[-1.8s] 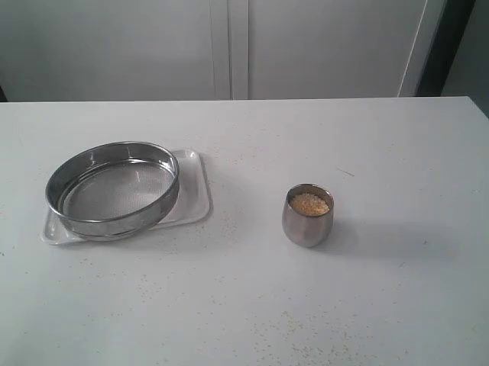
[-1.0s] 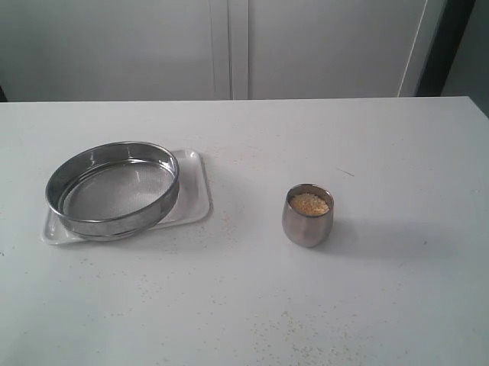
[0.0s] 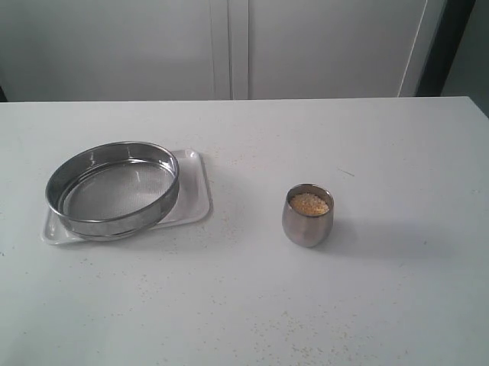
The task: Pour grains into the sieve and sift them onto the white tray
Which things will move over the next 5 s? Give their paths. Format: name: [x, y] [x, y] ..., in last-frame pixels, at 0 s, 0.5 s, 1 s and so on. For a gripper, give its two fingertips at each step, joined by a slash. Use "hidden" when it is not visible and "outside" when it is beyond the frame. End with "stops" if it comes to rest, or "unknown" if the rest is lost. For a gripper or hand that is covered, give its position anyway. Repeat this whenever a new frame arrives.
robot's right gripper: outside outside outside [411, 142]/[411, 142] [361, 221]/[361, 221] [347, 237]/[347, 236] [323, 252]/[367, 223] [322, 251]/[368, 224] [318, 253]/[372, 222] [314, 246]/[367, 216] [302, 244]/[351, 214]

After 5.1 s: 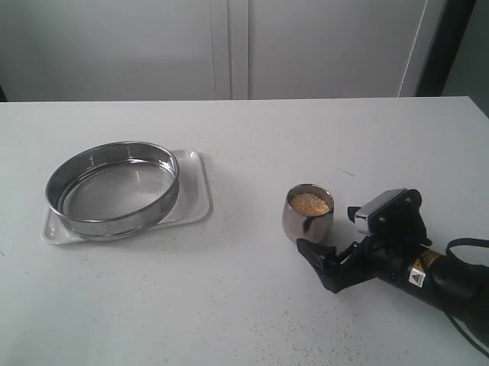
small steel cup: [308, 216] [308, 216] [308, 216] [308, 216] [307, 215] [307, 214] [309, 209] [313, 192] [322, 166] [328, 147] [306, 122]
robot's right gripper: [300, 244]/[348, 214] [289, 240]/[333, 207] [280, 222]/[322, 189] [268, 228]/[308, 195] [267, 224]/[308, 190] [274, 218]/[304, 193] [275, 217]/[305, 193] [279, 192]/[312, 169] [288, 167]/[324, 145] [293, 157]/[331, 136] [261, 137]/[301, 113]

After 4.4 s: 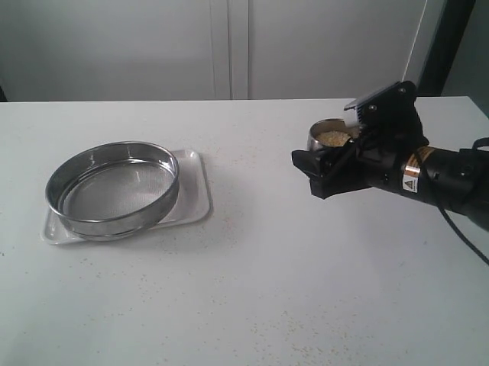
small steel cup: [332, 152] [311, 127] [289, 103] [265, 85] [231, 97] [198, 109] [184, 115] [169, 118] [162, 122] [155, 124] [152, 122]
robot's right gripper: [295, 156]/[333, 136] [268, 145]/[308, 121] [243, 107]/[286, 83] [220, 86]/[266, 63] [182, 110]/[225, 87] [168, 117]/[210, 93] [157, 127]/[198, 102] [146, 128]/[185, 101] [138, 132]/[175, 102] [134, 139]/[166, 104] [136, 135]/[165, 97]

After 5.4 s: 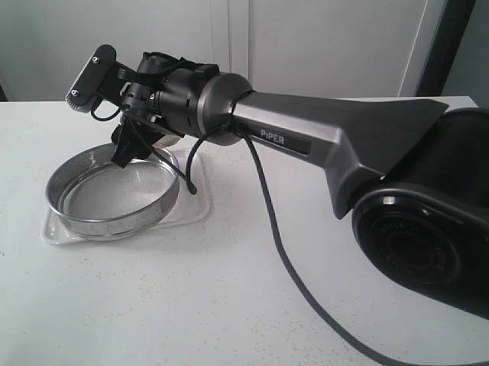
small steel cup: [152, 121] hidden hidden hidden hidden [157, 134] [154, 133] [148, 131] [142, 129] [149, 124] [161, 118]
robot's right gripper: [137, 135]/[164, 96] [139, 130]/[165, 90] [129, 136]/[146, 91] [130, 139]/[142, 93] [141, 155]/[141, 109] [147, 152]/[146, 107] [159, 145]/[160, 101] [150, 144]/[148, 99] [137, 144]/[131, 100] [142, 137]/[134, 93] [158, 130]/[150, 86]

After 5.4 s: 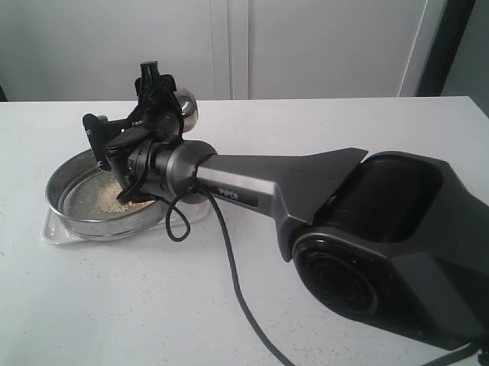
small steel cup: [172, 114] [158, 115] [131, 118] [135, 111] [135, 109] [137, 107] [131, 104] [126, 95] [125, 98] [125, 100] [122, 103]
robot's right gripper: [172, 126]/[164, 82] [153, 132]/[144, 87] [132, 133]/[111, 91] [139, 123]/[114, 82] [142, 121]/[113, 83] [149, 117]/[114, 83] [141, 114]/[103, 82] [135, 107]/[95, 75] [135, 106]/[93, 78] [135, 110]/[95, 80] [128, 117]/[96, 79]

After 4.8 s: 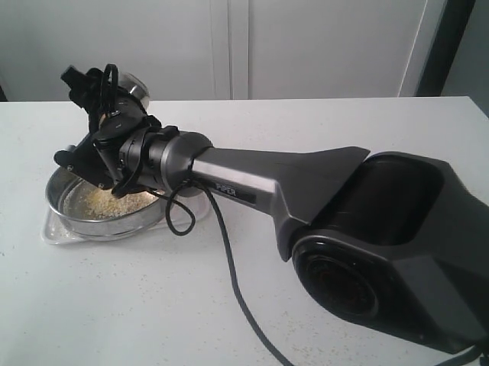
small steel cup: [123, 101] [121, 107] hidden [124, 118] [135, 118] [165, 115] [193, 124] [221, 133] [258, 137] [295, 142] [325, 135]
robot's right gripper: [132, 114]/[93, 81] [115, 120]/[110, 73] [108, 128]/[130, 85] [100, 129]/[139, 98] [107, 132]/[150, 105] [132, 120]/[178, 96] [149, 134]/[199, 118] [183, 133]/[233, 120] [229, 127]/[278, 117] [260, 135]/[308, 129] [288, 127]/[336, 122]

